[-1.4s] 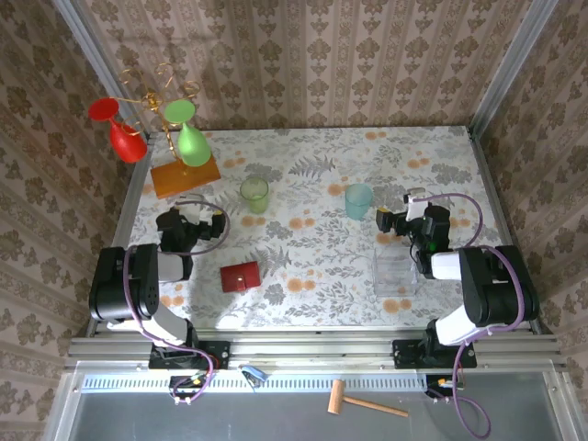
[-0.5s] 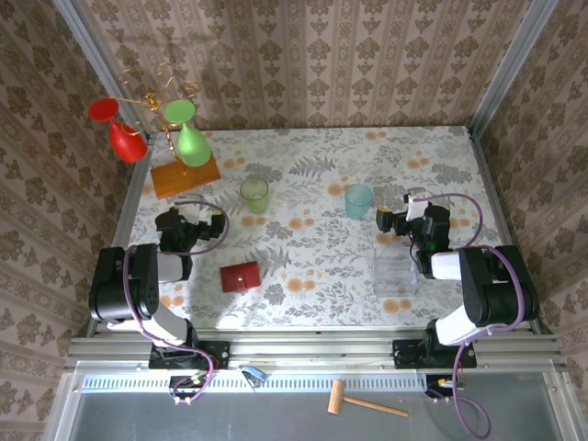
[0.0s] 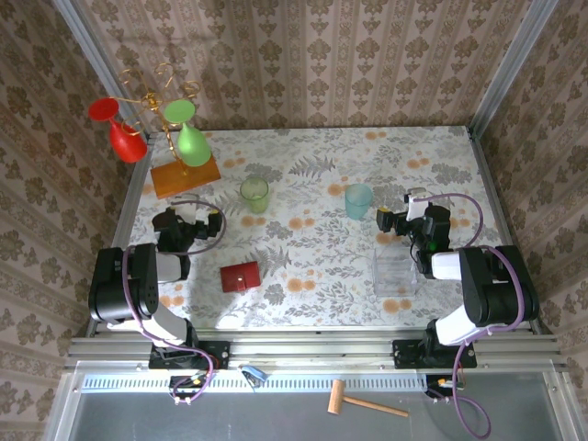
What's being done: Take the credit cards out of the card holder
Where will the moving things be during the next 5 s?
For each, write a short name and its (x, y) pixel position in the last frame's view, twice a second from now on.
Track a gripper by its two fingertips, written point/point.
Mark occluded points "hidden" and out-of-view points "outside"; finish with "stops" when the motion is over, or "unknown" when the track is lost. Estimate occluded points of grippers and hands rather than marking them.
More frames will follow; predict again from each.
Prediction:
clear plastic tray: (395, 272) (395, 272) (395, 272) (395, 272) (395, 272) (395, 272) (392, 269) (388, 265) (382, 260) (337, 245) (311, 236)
robot's left gripper: (185, 206)/(216, 210) (182, 201)/(214, 205) (178, 198)/(211, 197) (180, 207)/(213, 204) (185, 219)/(217, 219) (183, 219)/(216, 220) stops
robot's right gripper: (382, 207)/(411, 202) (385, 200)/(416, 196) (396, 213)/(426, 216) (402, 237)/(428, 246) (409, 246)/(421, 252) (408, 251)/(417, 255) (408, 252)/(413, 255) (409, 253)/(410, 254) (402, 252)/(402, 252) (356, 227)/(356, 227) (329, 218)/(329, 218)

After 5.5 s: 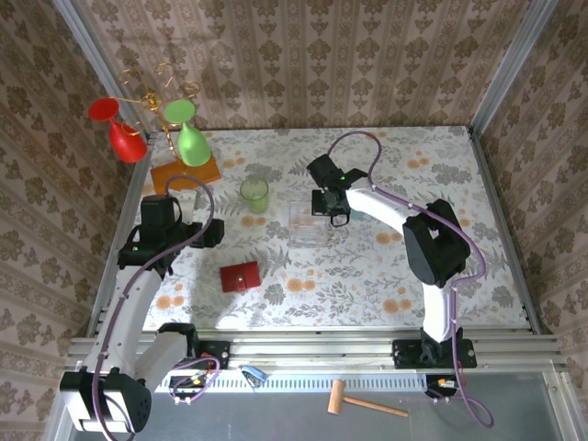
red card holder: (240, 277) (240, 277) (240, 277) (240, 277) (240, 277) (240, 277) (245, 286) (251, 296) (259, 297) (271, 293) (285, 287)
robot's left gripper: (185, 221)/(218, 224) (185, 221)/(218, 224) (185, 221)/(218, 224) (187, 222)/(220, 224) (213, 248)/(241, 245) (230, 258)/(256, 255) (239, 271)/(267, 272) (241, 289)/(270, 292) (245, 296)/(272, 303) (258, 288)/(283, 293) (279, 286)/(303, 287)
robot's right gripper: (326, 208)/(326, 208) (330, 208)/(330, 208) (329, 208)/(330, 208) (327, 204)/(331, 204) (330, 201)/(335, 201) (333, 208)/(338, 209) (333, 212)/(339, 212) (333, 216)/(340, 217) (333, 221)/(340, 221) stops

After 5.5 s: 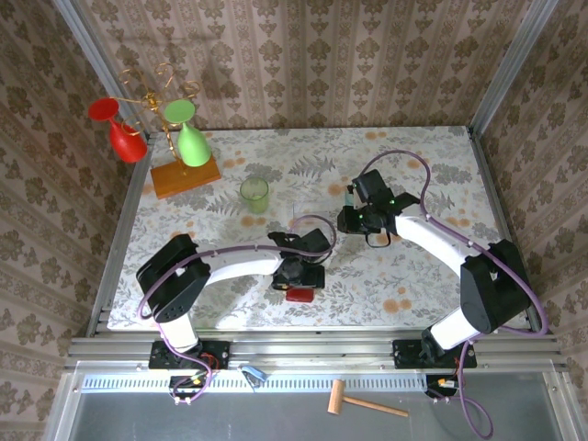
robot's left gripper: (287, 282)/(315, 282) (277, 271)/(304, 267) (266, 267)/(281, 261) (283, 270)/(285, 269) (283, 269)/(284, 269) (281, 268)/(281, 268) (281, 270)/(282, 270) (287, 275)/(287, 275) (295, 280)/(295, 279) stops
robot's right gripper: (341, 224)/(348, 225) (335, 235)/(343, 236) (317, 257)/(325, 256) (313, 273)/(322, 274) (302, 277)/(312, 279) (301, 281)/(311, 282) (302, 282)/(310, 282) (305, 282)/(308, 283) (305, 282)/(307, 282) (310, 280)/(311, 280) (318, 279)/(325, 281)

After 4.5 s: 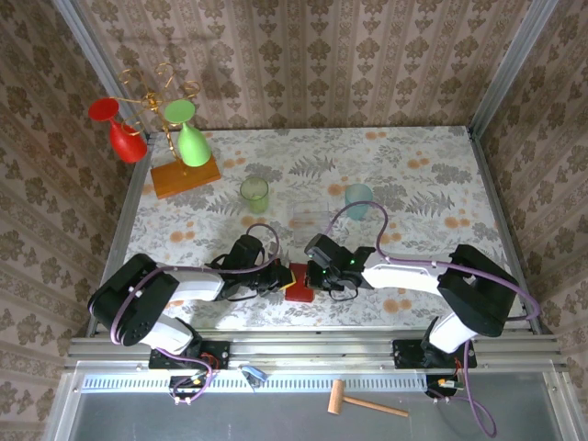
red card holder: (300, 282) (299, 282) (299, 281) (300, 280) (302, 275) (300, 274) (300, 275) (305, 276) (309, 276) stops
robot's left gripper: (294, 280)/(294, 280) (293, 280)/(293, 280) (290, 278)/(290, 278) (285, 271)/(288, 270) (273, 256)/(275, 254) (267, 253)/(269, 251) (268, 256)/(271, 254) (288, 260)/(291, 259) (313, 259)/(315, 258) (326, 266)/(328, 265) (326, 267)/(329, 265)
robot's right gripper: (310, 280)/(310, 280) (317, 279)/(325, 281) (322, 282)/(328, 284) (323, 280)/(323, 280) (315, 264)/(315, 264) (309, 260)/(309, 260) (302, 260)/(302, 260) (322, 262)/(322, 262) (345, 266)/(345, 266) (351, 274)/(351, 274) (351, 278)/(353, 278)

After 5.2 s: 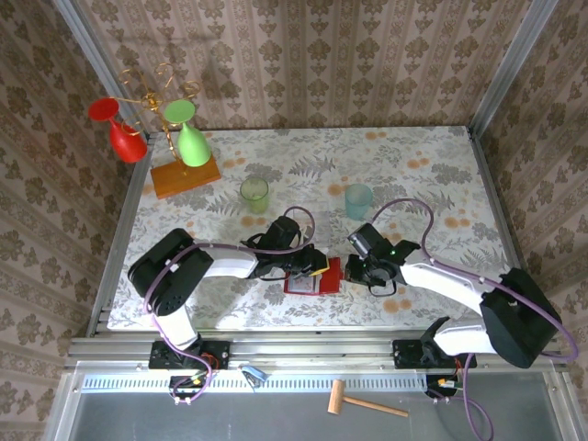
robot's left gripper: (326, 267)/(329, 266) (327, 267)/(330, 266) (323, 267)/(325, 266) (305, 260)/(307, 260) (301, 270)/(303, 269) (303, 273)/(305, 273) (298, 278)/(300, 277) (295, 279)/(297, 279) (294, 276)/(296, 276) (294, 274)/(296, 274) (295, 269)/(297, 269)
robot's right gripper: (350, 275)/(355, 276) (346, 261)/(354, 263) (326, 277)/(330, 277) (333, 276)/(335, 276) (335, 275)/(335, 276) (333, 273)/(334, 273) (323, 273)/(324, 273) stops

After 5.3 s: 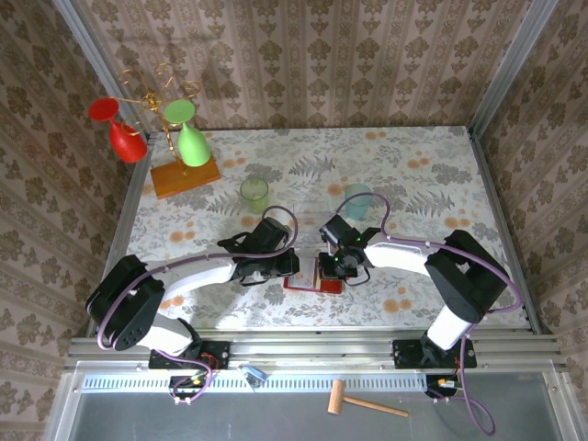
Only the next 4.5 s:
robot's right gripper: (323, 276)/(323, 276) (320, 276)/(321, 276) (321, 274)/(322, 274) (321, 272)/(324, 272) (308, 263)/(314, 264) (308, 264)/(313, 266) (307, 266)/(313, 268) stops

